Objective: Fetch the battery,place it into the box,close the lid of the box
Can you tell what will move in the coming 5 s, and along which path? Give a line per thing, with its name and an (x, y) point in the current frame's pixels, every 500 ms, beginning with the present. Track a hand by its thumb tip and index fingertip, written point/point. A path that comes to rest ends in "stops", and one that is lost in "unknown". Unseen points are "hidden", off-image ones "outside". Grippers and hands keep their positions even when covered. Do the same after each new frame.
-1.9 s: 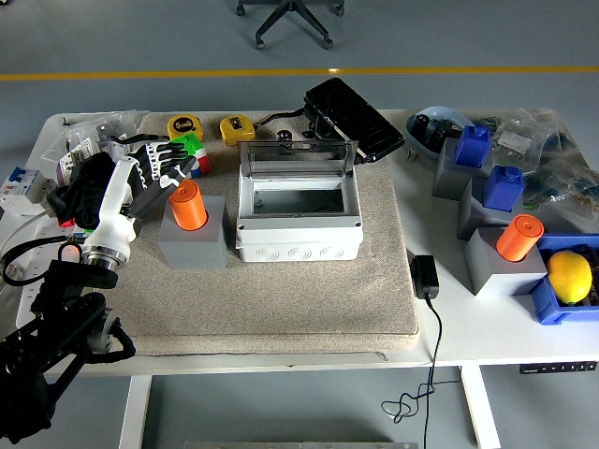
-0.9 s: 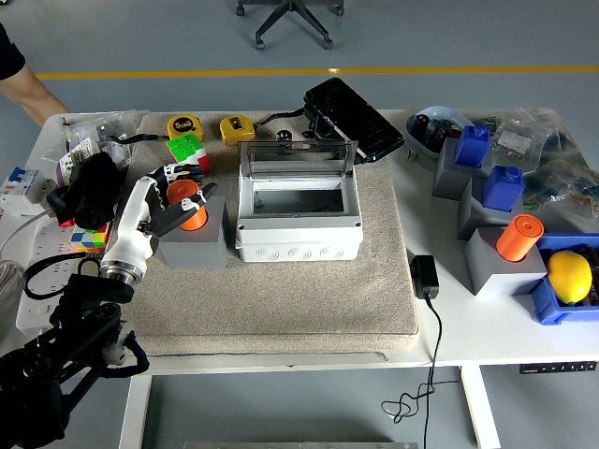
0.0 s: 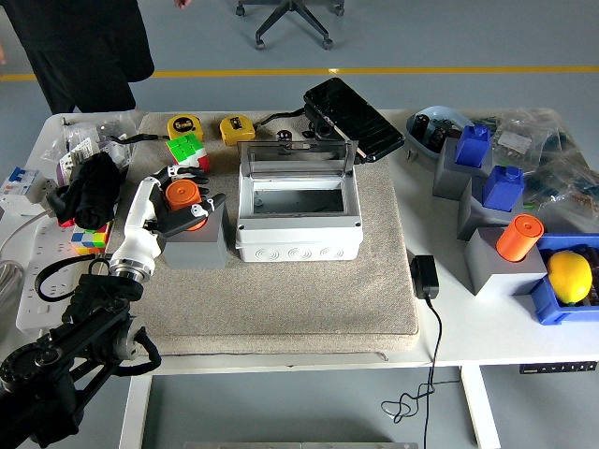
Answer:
orange cylindrical battery: (187, 205) (184, 206) (192, 206) (210, 201) (250, 192) (290, 189) (316, 198) (325, 201) (320, 204) (313, 207) (317, 209)
black and white robot hand: (224, 196)/(205, 175) (218, 187)/(200, 183) (222, 184)/(208, 184) (241, 179)/(227, 176) (288, 183)/(274, 175) (331, 197)/(317, 176) (357, 226)/(344, 181) (371, 233)/(354, 187) (367, 229)/(350, 182) (366, 223)/(349, 186) (373, 206)/(350, 179)
human hand with smartwatch on the right: (177, 3)/(183, 7) (240, 21)/(242, 36) (264, 103)/(275, 122) (274, 143)/(288, 167) stops
human hand with bracelet on the left: (4, 62)/(1, 74) (87, 100)/(84, 111) (128, 74)/(124, 82) (168, 64)/(168, 72) (162, 72)/(164, 81) (158, 79)/(162, 88) (157, 80)/(161, 90) stops

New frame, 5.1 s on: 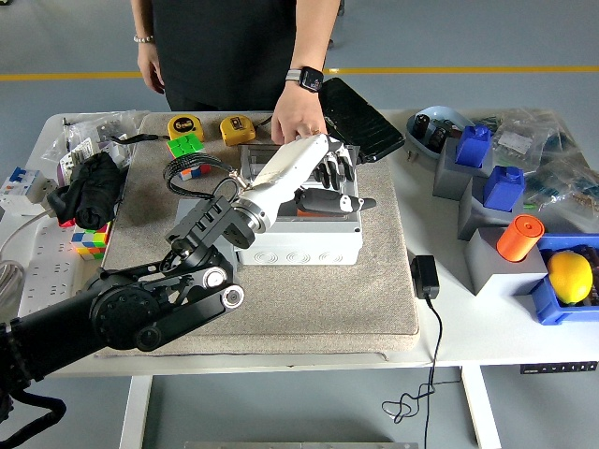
tinted transparent box lid: (299, 163) (299, 163) (299, 163) (299, 169) (299, 198) stops
black and white robot hand: (374, 202)/(351, 177) (351, 138)/(328, 99) (336, 170)/(314, 129) (340, 188)/(319, 150) (353, 214)/(332, 178) (358, 167)/(337, 134) (261, 85)/(250, 76) (151, 68)/(142, 71) (126, 61)/(119, 64) (104, 46)/(97, 49) (102, 55)/(96, 59)
human hand with smartwatch on the right: (278, 144)/(292, 165) (275, 142)/(293, 167) (275, 142)/(290, 163) (273, 138)/(288, 161) (276, 143)/(289, 160) (273, 139)/(289, 158) (245, 110)/(267, 128) outside outside outside outside
human hand with bracelet on the left: (158, 83)/(163, 94) (158, 83)/(163, 94) (159, 83)/(164, 94) (159, 84)/(164, 94) (159, 84)/(164, 94) (161, 53)/(162, 63) outside outside outside outside outside

